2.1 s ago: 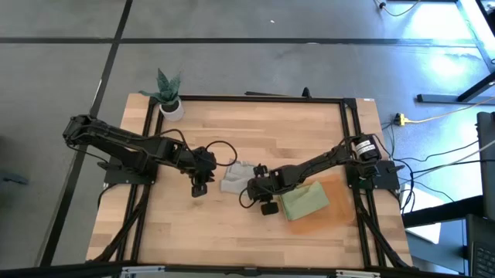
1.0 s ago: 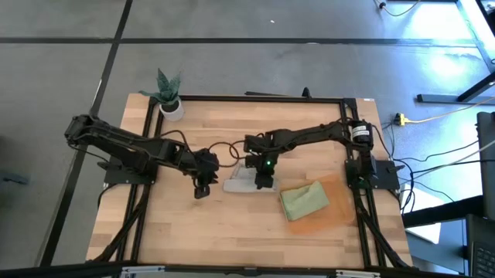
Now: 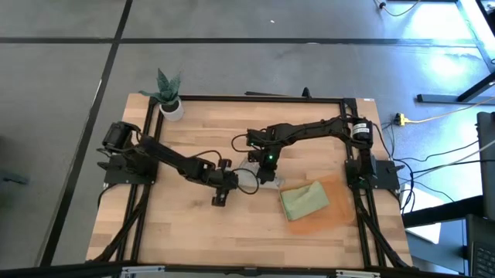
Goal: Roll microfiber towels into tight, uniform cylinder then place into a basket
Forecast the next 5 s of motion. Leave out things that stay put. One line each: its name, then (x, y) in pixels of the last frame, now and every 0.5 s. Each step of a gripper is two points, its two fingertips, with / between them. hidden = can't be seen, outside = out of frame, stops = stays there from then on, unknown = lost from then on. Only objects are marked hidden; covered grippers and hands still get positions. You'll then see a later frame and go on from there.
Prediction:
grey microfiber towel: (258, 174) (263, 173) (267, 172) (271, 171) (265, 165) (260, 161) stops
robot's left gripper: (233, 184)/(233, 188) (243, 171)/(243, 175) (241, 170)/(241, 174) (248, 171)/(247, 175) (243, 182)/(243, 186) (239, 181)/(239, 185) (240, 179)/(240, 182) (240, 174)/(241, 179) (243, 176)/(243, 181) (241, 173)/(241, 177) (241, 176)/(241, 176)
robot's right gripper: (262, 184)/(262, 184) (275, 178)/(275, 178) (277, 181)/(277, 181) (277, 180)/(277, 180) (276, 174)/(276, 174) (269, 168)/(269, 168) stops

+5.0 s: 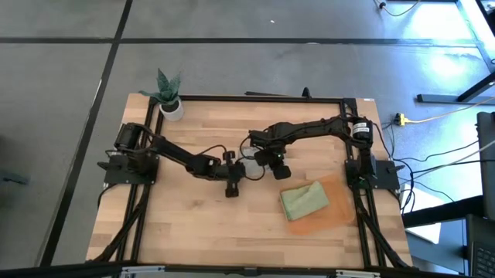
robot's left gripper: (241, 176)/(241, 176) (239, 176)/(239, 176) (239, 170)/(239, 170) (243, 160)/(243, 160) (243, 160)/(243, 160) (241, 157)/(241, 157) (239, 154)/(240, 156) (237, 148)/(239, 150) (220, 136)/(222, 139) (207, 141)/(209, 144) (207, 143)/(208, 147)
robot's right gripper: (272, 169)/(271, 169) (272, 173)/(272, 173) (273, 168)/(273, 168) (276, 161)/(276, 160) (275, 154)/(275, 154) (274, 152)/(274, 152) (271, 153)/(272, 149) (269, 146)/(270, 141) (272, 136)/(273, 131) (266, 142)/(265, 135) (264, 148)/(263, 141)

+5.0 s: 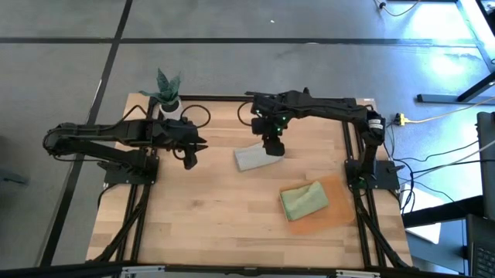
robot's right gripper: (264, 148)/(263, 141) (263, 151)/(262, 144) (257, 152)/(255, 144) (253, 153)/(251, 145) (254, 162)/(250, 145) (256, 160)/(253, 143) (257, 160)/(255, 144) (258, 158)/(254, 142) (259, 163)/(255, 147) (260, 166)/(256, 150) (259, 166)/(255, 152)

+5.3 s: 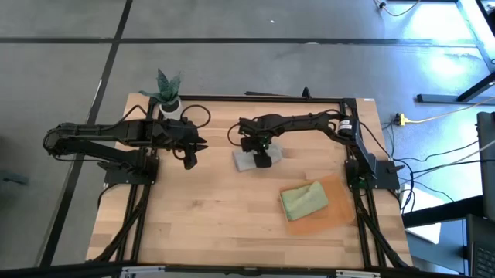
grey microfiber towel: (258, 156) (266, 158) (274, 161) (282, 163) (311, 199) (316, 214) stops
robot's left gripper: (207, 143)/(208, 147) (207, 143)/(208, 147) (207, 143)/(208, 147) (214, 147)/(214, 151) (220, 168)/(219, 173) (229, 178)/(227, 183) stops
robot's right gripper: (257, 164)/(255, 154) (256, 161)/(256, 160) (259, 155)/(258, 153) (278, 164)/(277, 162) (311, 198)/(311, 196) (317, 217)/(316, 214) (313, 220)/(312, 218) (312, 219)/(309, 214) (313, 222)/(308, 211) (309, 192)/(308, 180) (309, 169)/(312, 160)

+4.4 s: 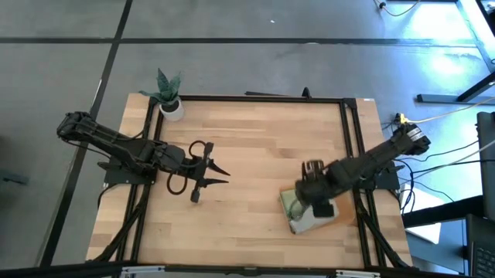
grey microfiber towel: (314, 215) (314, 215) (314, 221) (312, 232) stops
green microfiber towel: (304, 201) (304, 201) (305, 206) (308, 215) stops
orange basket: (316, 205) (316, 205) (317, 211) (318, 223) stops
robot's left gripper: (230, 176)/(228, 181) (230, 176)/(229, 181) (230, 176)/(229, 181) (230, 176)/(229, 181) (230, 176)/(229, 181) (212, 146)/(212, 146) (188, 131)/(188, 131) (177, 131)/(177, 131) (182, 137)/(182, 137) (192, 147)/(192, 147) (195, 153)/(195, 153)
robot's right gripper: (313, 201)/(310, 189) (306, 169)/(309, 159) (319, 185)/(322, 177) (324, 198)/(326, 189) (305, 179)/(308, 168) (317, 140)/(318, 134) (328, 140)/(328, 140) (330, 145)/(330, 145) (324, 151)/(324, 151) (318, 157)/(318, 156) (313, 163)/(313, 163)

